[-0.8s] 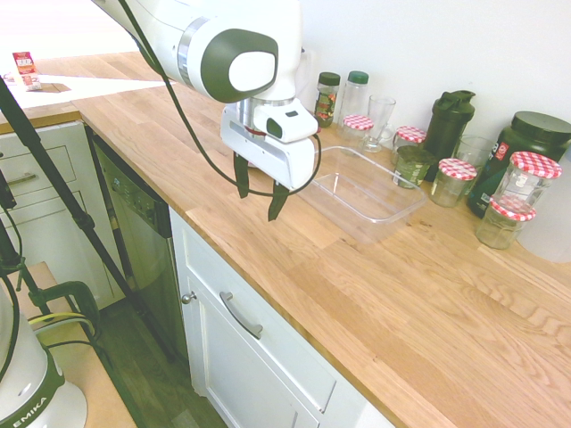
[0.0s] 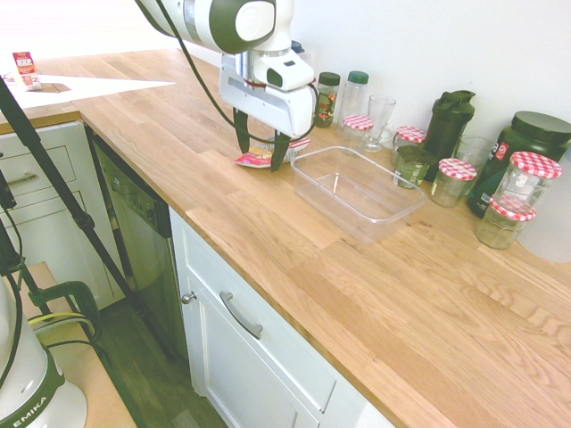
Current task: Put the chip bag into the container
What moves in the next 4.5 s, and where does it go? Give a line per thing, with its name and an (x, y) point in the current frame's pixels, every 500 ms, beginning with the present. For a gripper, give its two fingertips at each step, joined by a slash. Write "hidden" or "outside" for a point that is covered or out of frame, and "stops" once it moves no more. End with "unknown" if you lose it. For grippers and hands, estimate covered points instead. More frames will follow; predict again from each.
red chip bag: (272, 152) (272, 152) (272, 152) (272, 152) (272, 152) (273, 152) (276, 146) (294, 128) (324, 124) (328, 160)
gripper: (277, 166)/(249, 149) (284, 121)/(258, 112) (286, 119)/(263, 113) (293, 129)/(272, 122) (295, 135)/(276, 129) (290, 140)/(278, 136) (283, 138)/(282, 137) (297, 101)/(297, 101) (339, 107)/(339, 107) (336, 150)/(336, 150)

